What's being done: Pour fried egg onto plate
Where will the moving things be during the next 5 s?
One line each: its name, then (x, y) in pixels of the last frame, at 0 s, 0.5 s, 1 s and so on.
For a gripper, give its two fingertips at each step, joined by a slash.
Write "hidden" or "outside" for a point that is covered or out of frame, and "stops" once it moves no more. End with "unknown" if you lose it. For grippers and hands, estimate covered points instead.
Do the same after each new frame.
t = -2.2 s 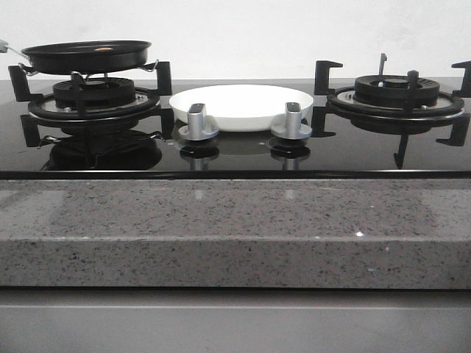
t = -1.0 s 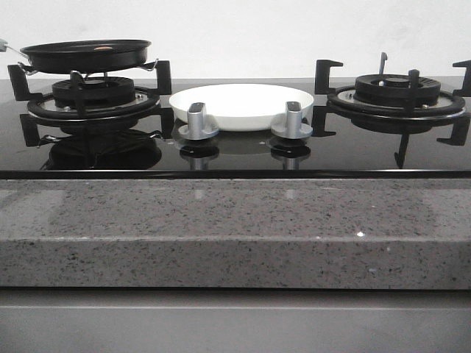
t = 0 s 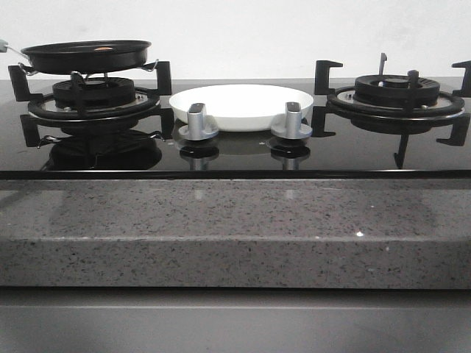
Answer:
white plate: (241, 107) (241, 107) (241, 107) (241, 107) (241, 107) (241, 107) (241, 107) (241, 107) (239, 106) (237, 68) (235, 26)
robot's right gripper: outside outside outside outside outside (352, 29)/(381, 33) (316, 73)/(341, 75) (300, 86)/(321, 88) (299, 99)/(315, 101) (301, 75)/(303, 75) outside/(317, 1)

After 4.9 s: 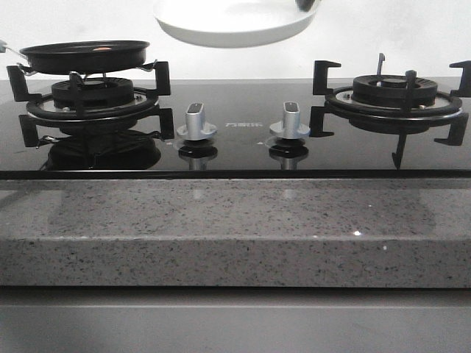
white plate: (237, 15) (227, 69) (230, 101) stops
robot's right gripper: (310, 2)/(312, 2) (317, 49)/(320, 49) (317, 77)/(320, 77) stops

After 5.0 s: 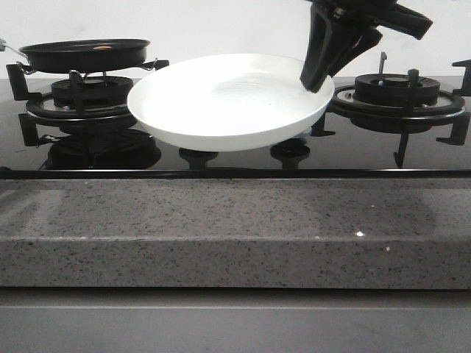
black frying pan: (84, 57) (84, 55) (88, 22) (131, 0) (133, 1) (158, 1) (179, 0) (164, 0) (107, 0) (89, 28) (87, 54)
fried egg: (94, 54) (95, 53) (99, 22) hidden (136, 7) (167, 4) (204, 21) (231, 91) stops

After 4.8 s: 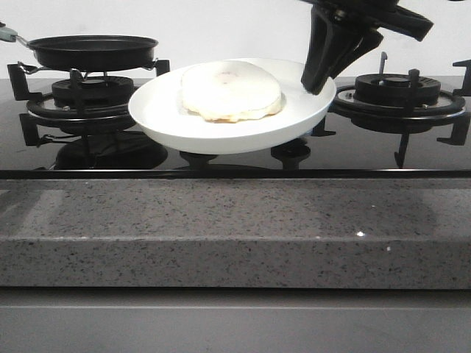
white plate: (233, 106) (233, 106) (233, 106) (233, 106) (235, 74) (238, 42) (241, 12) (238, 59) (235, 105) stops
fried egg: (231, 91) (231, 91) (231, 91) (231, 91) (234, 62) (237, 33) (241, 5) (239, 52) (238, 98) stops
robot's right gripper: (318, 79)/(320, 79) (318, 79)/(320, 79) (318, 79)/(320, 79) (318, 79)/(320, 79) (318, 79)/(320, 79) (319, 74)/(322, 75) outside (305, 64)/(308, 65) (297, 80)/(320, 87) outside outside

